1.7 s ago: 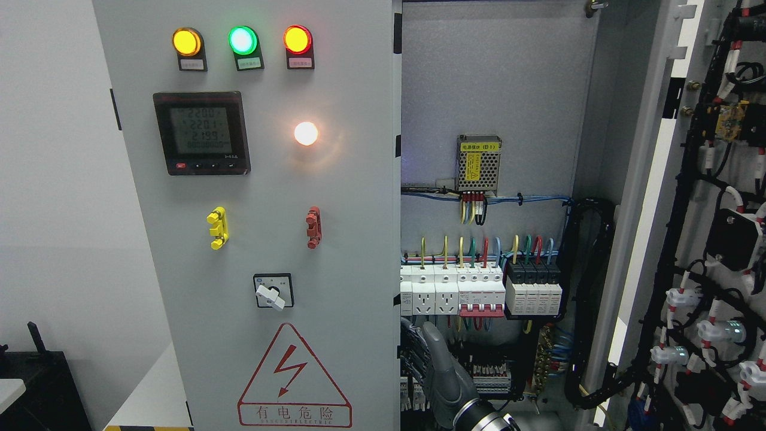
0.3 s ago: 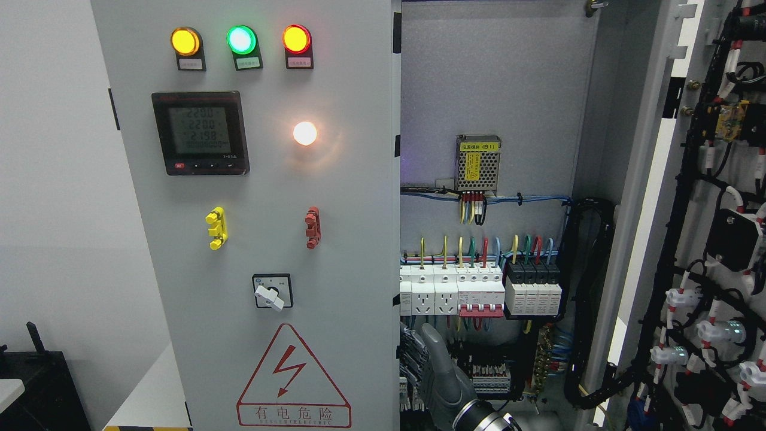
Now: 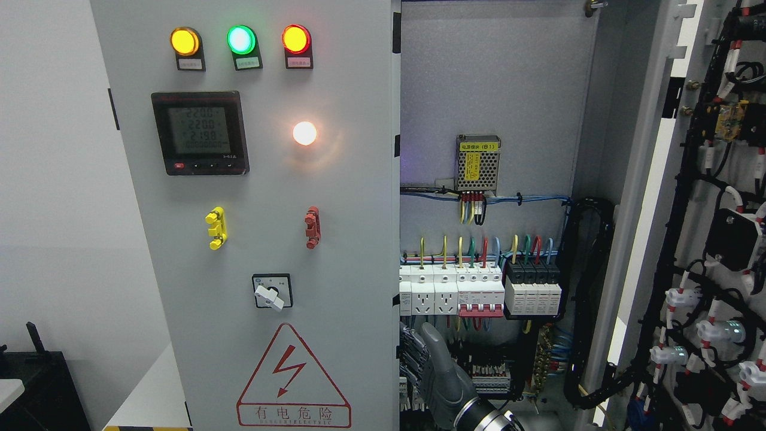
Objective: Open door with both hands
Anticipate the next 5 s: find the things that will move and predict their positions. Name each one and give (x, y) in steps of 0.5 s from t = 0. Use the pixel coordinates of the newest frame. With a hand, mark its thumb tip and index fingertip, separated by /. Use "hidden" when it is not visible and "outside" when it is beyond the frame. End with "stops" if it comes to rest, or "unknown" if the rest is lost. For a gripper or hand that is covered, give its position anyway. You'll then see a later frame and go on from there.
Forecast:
grey cabinet door with meter and warning sign: (268, 213) (268, 213) (268, 213) (268, 213) (268, 213) (267, 214) (265, 216) (263, 217) (261, 218) (257, 219) (251, 220)
right robot hand: (426, 324)/(396, 322) (428, 323)/(397, 322) (430, 321)/(397, 321) (432, 319)/(397, 321) (432, 319)/(396, 321) (431, 321)/(394, 324) (430, 324)/(392, 329) (427, 327)/(389, 335) (423, 331)/(386, 340) (415, 340)/(379, 350) (405, 351)/(371, 361)

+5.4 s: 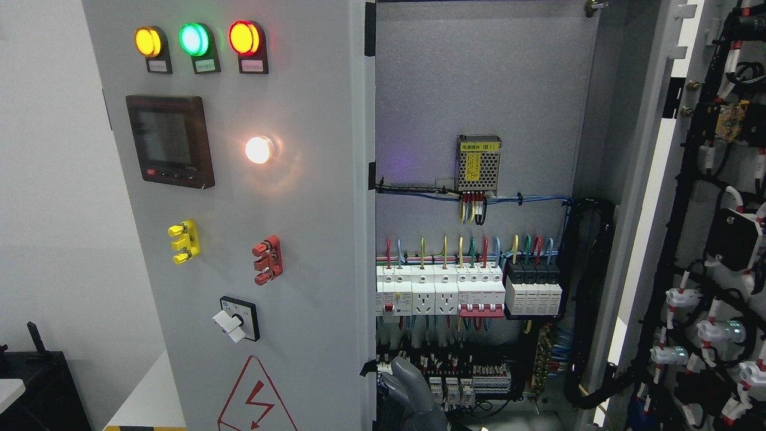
grey cabinet door with meter and warning sign: (247, 220) (235, 222) (220, 223) (194, 223) (158, 222) (122, 221) (92, 221) (86, 222) (79, 224) stops
right robot hand: (397, 360)/(364, 370) (381, 380)/(347, 389) (363, 401)/(328, 409) (339, 423)/(299, 430) outside outside outside outside outside outside outside

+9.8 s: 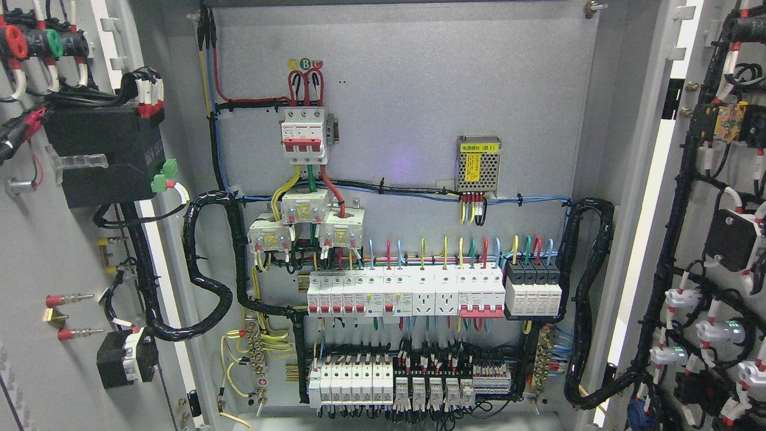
grey cabinet door with meter and warning sign: (78, 225) (78, 225) (76, 226) (74, 227) (72, 229) (71, 230) (68, 231) stops

